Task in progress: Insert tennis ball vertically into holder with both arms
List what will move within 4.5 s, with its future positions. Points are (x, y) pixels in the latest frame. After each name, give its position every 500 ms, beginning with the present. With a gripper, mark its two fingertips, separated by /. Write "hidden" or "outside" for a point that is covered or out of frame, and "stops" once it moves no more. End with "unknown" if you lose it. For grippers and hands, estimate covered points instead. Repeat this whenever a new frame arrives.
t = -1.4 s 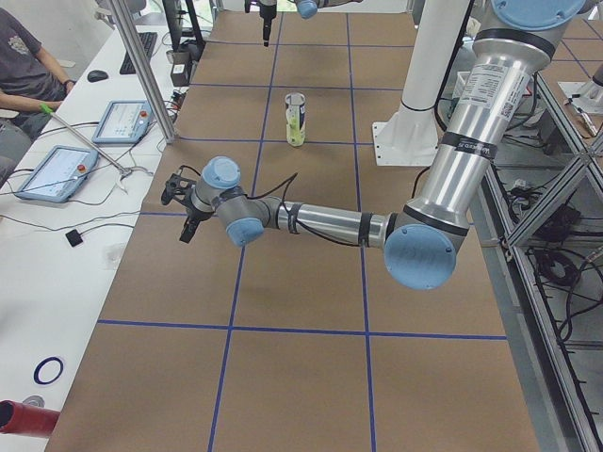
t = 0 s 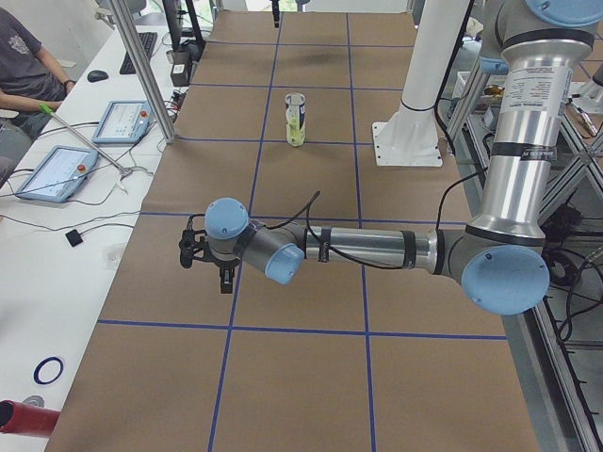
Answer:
robot's left gripper: (227, 285)/(229, 254) (248, 293)/(244, 261) (248, 316)/(248, 284) (250, 321)/(253, 289) (261, 305)/(262, 273) (263, 306)/(263, 274) stops

